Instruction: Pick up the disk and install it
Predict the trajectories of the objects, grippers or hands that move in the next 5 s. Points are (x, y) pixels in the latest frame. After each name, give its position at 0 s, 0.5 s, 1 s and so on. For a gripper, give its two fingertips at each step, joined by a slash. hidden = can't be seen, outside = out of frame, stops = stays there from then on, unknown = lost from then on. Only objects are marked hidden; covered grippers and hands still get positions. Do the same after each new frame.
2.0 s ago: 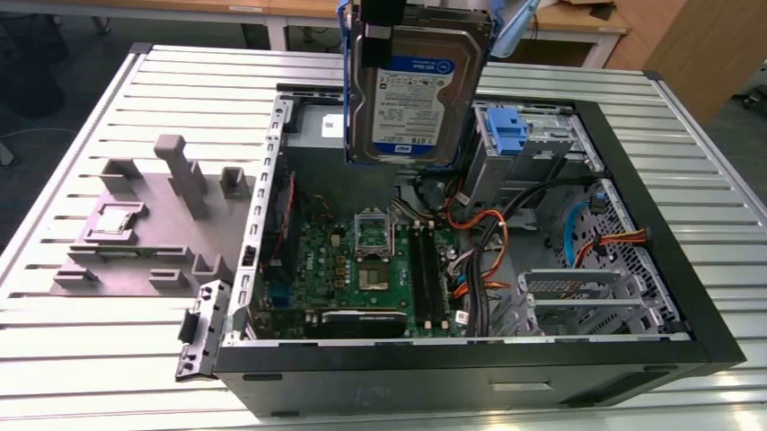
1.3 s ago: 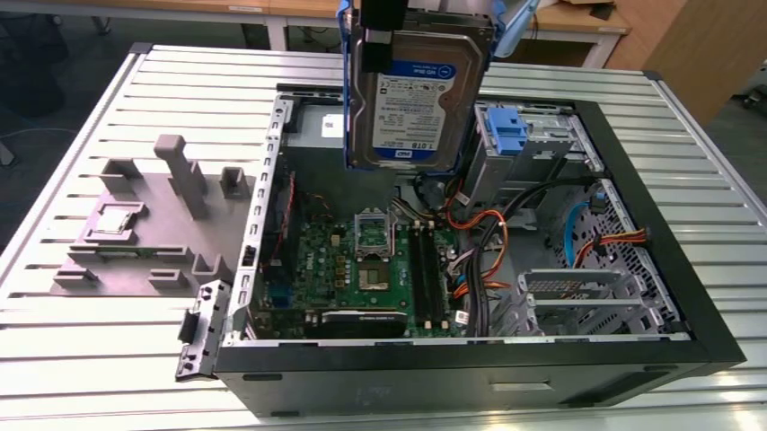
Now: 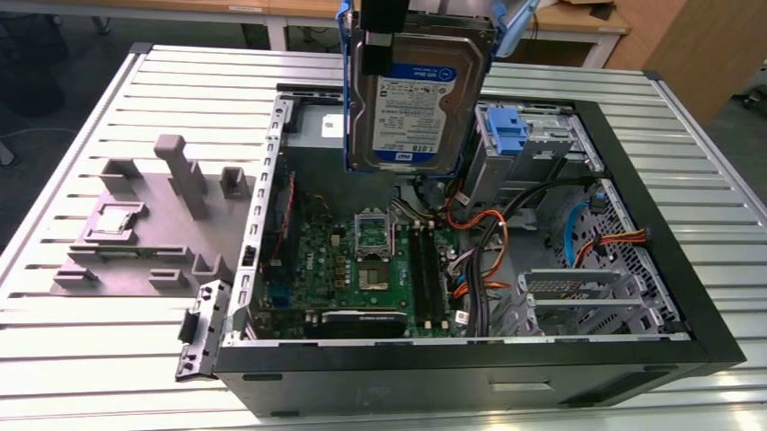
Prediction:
hard disk in blue caddy: (413, 95) (415, 102) (416, 107) (416, 108) (416, 109) (417, 110) (417, 111) (422, 113) (434, 113) (440, 118) (441, 125)
black two-finger gripper: (376, 73)/(376, 63) (377, 81)/(377, 71) (378, 87)/(378, 76) (378, 88)/(378, 77) (378, 89)/(378, 78) (378, 90)/(378, 79) (378, 91)/(378, 80) (383, 91)/(383, 80) (395, 93)/(395, 82) (401, 98)/(401, 87) (403, 107)/(403, 95)

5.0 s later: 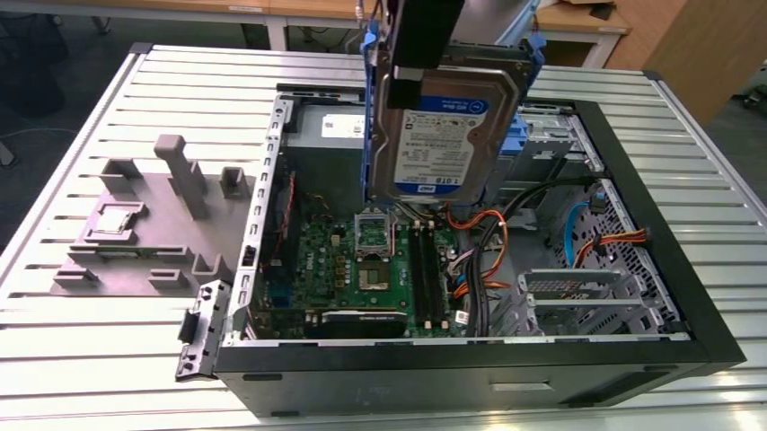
hard disk in blue caddy: (441, 125) (442, 127) (443, 129) (444, 131) (445, 133) (453, 134) (462, 139) (471, 146) (474, 150) (480, 155) (489, 160)
black two-finger gripper: (403, 107)/(403, 95) (403, 109)/(403, 97) (403, 111)/(403, 99) (404, 114)/(404, 102) (404, 115)/(404, 103) (414, 116)/(413, 104) (424, 121)/(422, 109) (433, 129)/(431, 117) (436, 134)/(435, 122) (442, 140)/(440, 128) (451, 145)/(450, 133)

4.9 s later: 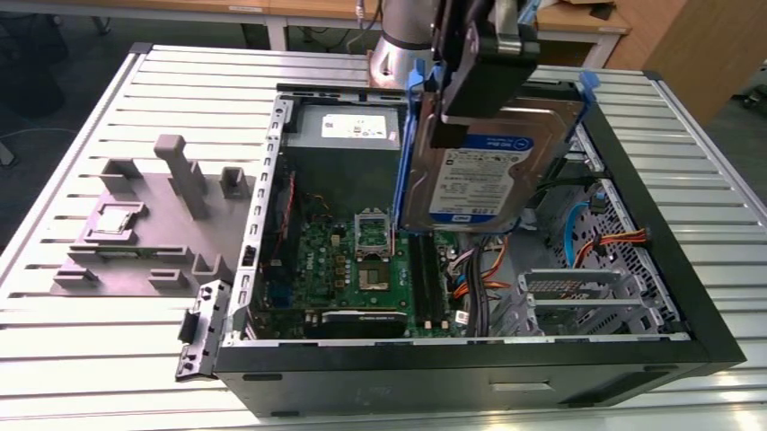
hard disk in blue caddy: (485, 159) (503, 161) (514, 162) (517, 162) (520, 163) (521, 163) (522, 164) (524, 168) (528, 171) (532, 173) (537, 175)
black two-finger gripper: (447, 145)/(446, 133) (466, 147)/(465, 135) (480, 149)/(477, 137) (483, 149)/(481, 137) (486, 149)/(484, 137) (488, 150)/(485, 138) (488, 151)/(486, 139) (490, 156)/(487, 144) (493, 159)/(491, 147) (498, 162)/(496, 149) (504, 164)/(501, 151)

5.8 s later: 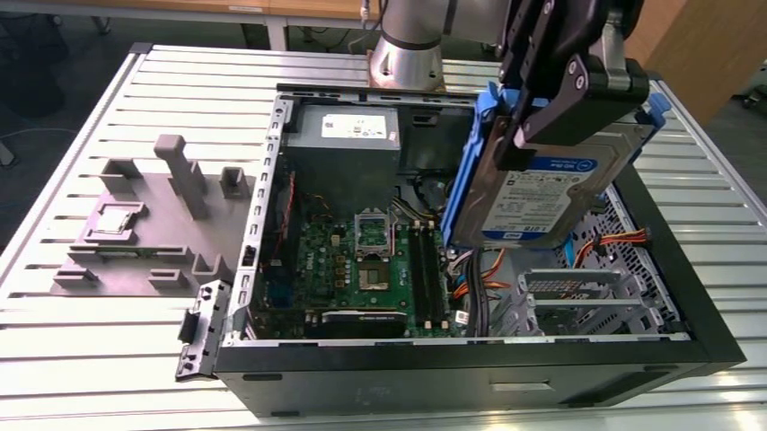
hard disk in blue caddy: (544, 178) (553, 181) (562, 183) (570, 188) (578, 193) (583, 195) (586, 196) (587, 196) (589, 196) (594, 197) (605, 197)
black two-finger gripper: (512, 168)/(509, 154) (522, 171)/(519, 157) (533, 174)/(529, 160) (542, 178)/(538, 165) (549, 184)/(545, 171) (555, 187)/(551, 174) (558, 188)/(555, 175) (560, 188)/(556, 175) (562, 188)/(558, 175) (567, 188)/(563, 175) (580, 189)/(575, 176)

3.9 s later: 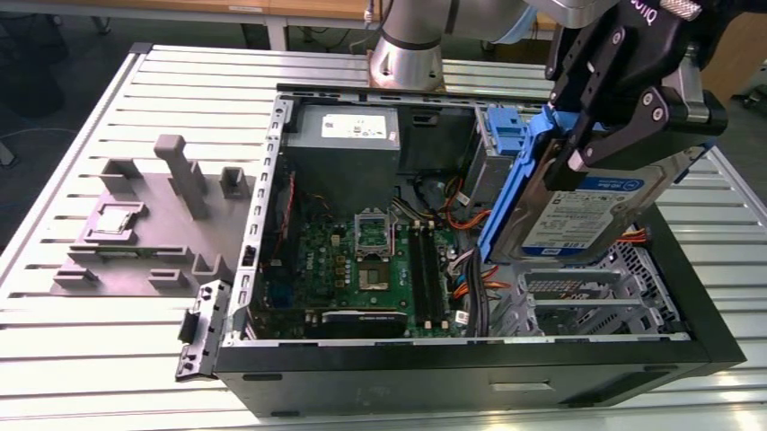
hard disk in blue caddy: (588, 196) (592, 196) (603, 197) (613, 202) (621, 208) (631, 211) (637, 213) (638, 217) (639, 221) (640, 225) (640, 229)
black two-finger gripper: (561, 188)/(557, 175) (564, 188)/(561, 175) (577, 189)/(573, 176) (587, 194)/(583, 180) (596, 201)/(591, 188) (608, 204)/(603, 191) (615, 207)/(611, 194) (617, 211)/(612, 198) (618, 215)/(613, 202) (619, 219)/(614, 206) (619, 223)/(615, 210)

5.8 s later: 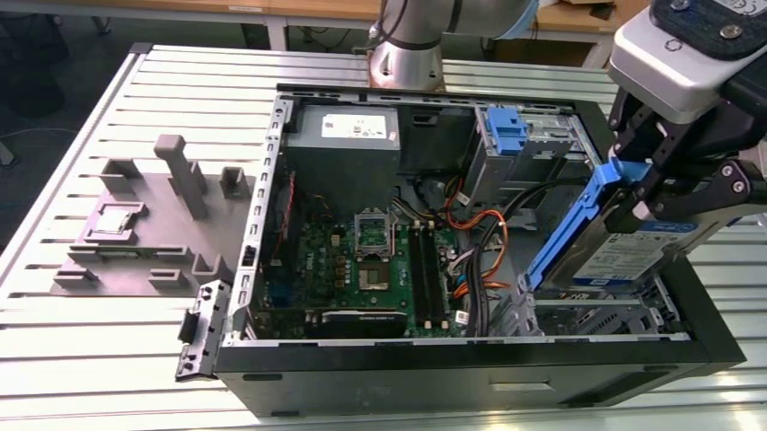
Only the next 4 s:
hard disk in blue caddy: (641, 235) (638, 238) (635, 241) (632, 244) (629, 247) (627, 249) (624, 250) stops
black two-finger gripper: (621, 230)/(616, 217) (617, 233)/(613, 220) (614, 236)/(610, 223) (612, 240)/(607, 227) (610, 243)/(605, 230) (608, 245)/(603, 232) (606, 247)/(601, 234) stops

